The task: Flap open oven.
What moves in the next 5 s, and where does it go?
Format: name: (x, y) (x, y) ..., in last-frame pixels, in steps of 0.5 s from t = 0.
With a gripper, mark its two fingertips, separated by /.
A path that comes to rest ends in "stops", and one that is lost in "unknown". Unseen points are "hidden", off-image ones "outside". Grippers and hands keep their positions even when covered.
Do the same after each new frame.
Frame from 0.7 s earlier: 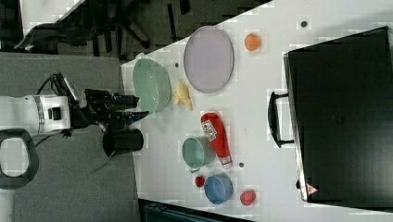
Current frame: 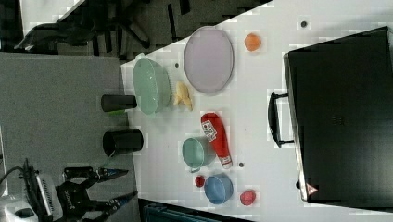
oven door with black handle: (291, 120) (291, 120) (291, 120) (291, 120) (291, 120) (291, 120) (287, 120) (282, 119) (277, 118) stops
black robot gripper: (128, 171)/(138, 193) (165, 157)/(173, 171) (201, 142)/(209, 149) (238, 126)/(244, 129) (259, 125)/(265, 127) (281, 124)/(286, 126) (280, 123)/(285, 124) (270, 122)/(275, 123) (261, 121)/(265, 121) (256, 121)/(260, 121) (252, 120)/(255, 121)

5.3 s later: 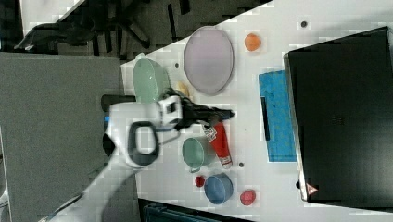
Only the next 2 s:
black robot gripper: (231, 113)/(235, 114) (179, 103)/(182, 108) (166, 112)/(169, 117) (153, 121)/(155, 127) (144, 127)/(146, 133)

